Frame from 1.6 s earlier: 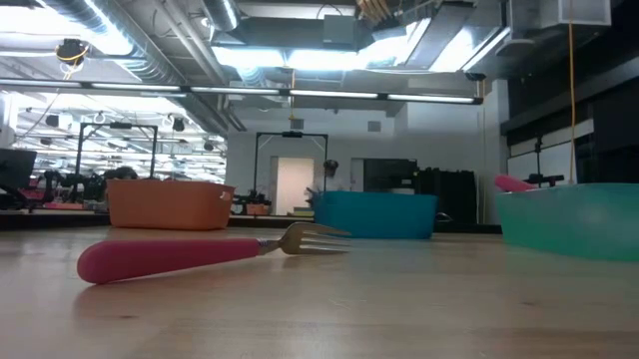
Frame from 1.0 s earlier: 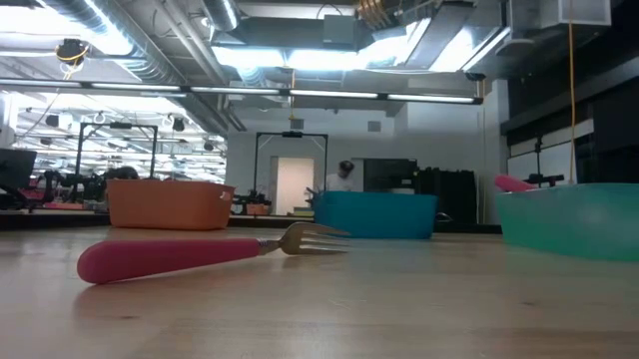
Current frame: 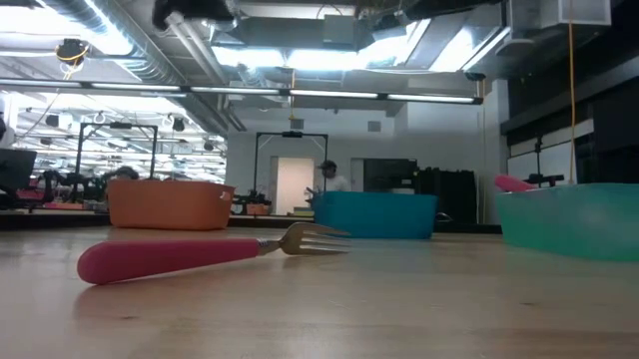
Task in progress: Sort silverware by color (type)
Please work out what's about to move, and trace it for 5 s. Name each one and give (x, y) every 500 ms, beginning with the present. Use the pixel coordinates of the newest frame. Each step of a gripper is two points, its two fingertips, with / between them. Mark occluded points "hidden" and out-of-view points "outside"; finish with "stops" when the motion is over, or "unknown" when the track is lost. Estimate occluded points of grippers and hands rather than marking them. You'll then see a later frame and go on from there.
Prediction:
robot's left gripper: (236, 15)/(236, 15) (198, 116)/(199, 116) (187, 143)/(188, 143) (176, 154)/(178, 153) (151, 170)/(154, 169) (147, 171)/(155, 168) (151, 173)/(160, 169) (191, 135)/(197, 130) (225, 74)/(227, 65) (222, 72)/(224, 62) (233, 90)/(235, 80)
robot's right gripper: (414, 14)/(409, 18) (411, 20)/(405, 24) (408, 32)/(401, 35) (408, 32)/(401, 35) (408, 32)/(401, 35) (408, 32)/(401, 35) (408, 32)/(401, 35) (408, 28)/(398, 33) (355, 16)/(344, 26) (309, 9)/(295, 24) (276, 138)/(266, 141)

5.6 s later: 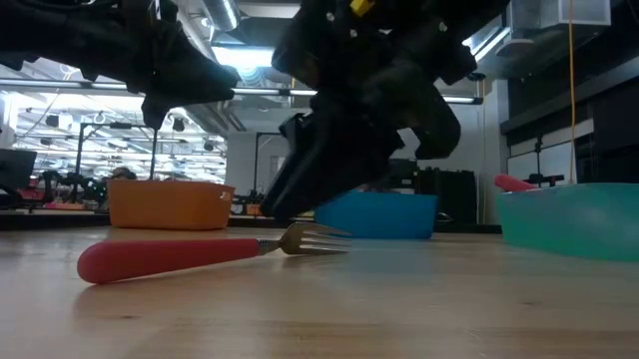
fork with pink handle: (213, 253) (213, 253) (235, 252) (254, 252) (275, 210) (292, 177) hidden hidden (521, 19) (529, 55) (538, 90)
robot's left gripper: (235, 94)/(237, 84) (235, 94)/(237, 85) (235, 94)/(237, 85) (235, 94)/(237, 85) (235, 94)/(237, 85) (243, 50)/(243, 40) outside (190, 32)/(187, 25) (175, 36)/(171, 29) (170, 36)/(166, 30) (169, 62)/(165, 57)
robot's right gripper: (278, 217)/(268, 214) (277, 237)/(267, 232) (275, 261)/(266, 253) (288, 271)/(279, 265) (287, 268)/(286, 267) (321, 160)/(320, 160) outside outside (501, 26)/(501, 27) (511, 79)/(511, 80) (514, 92)/(514, 93)

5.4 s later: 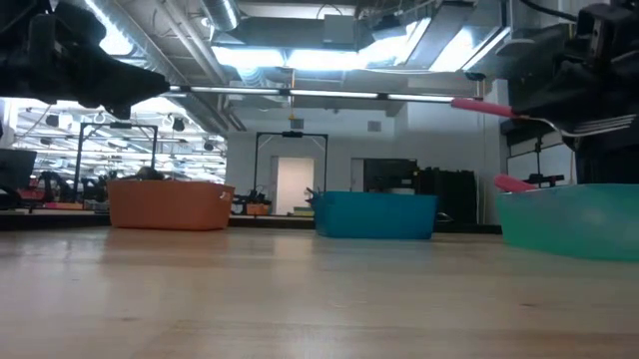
fork with pink handle: (544, 119) (554, 152) (564, 178) (570, 196) (576, 203) stops
robot's right gripper: (514, 117)/(514, 118) (539, 167)/(539, 168) (547, 183)/(548, 184) (559, 192)/(560, 196) (558, 190)/(561, 197) (548, 119)/(547, 127) outside outside outside (523, 30)/(523, 31) (529, 52)/(529, 52)

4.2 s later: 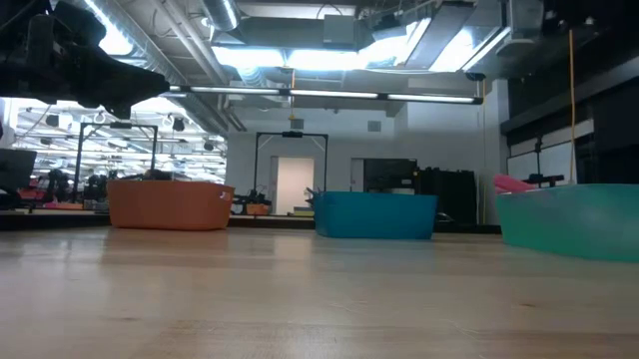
robot's right gripper: outside (526, 38)/(525, 38) (521, 68)/(521, 68) (506, 96)/(506, 97) (502, 98)/(502, 98) (499, 103)/(499, 103) (510, 90)/(510, 90) stops

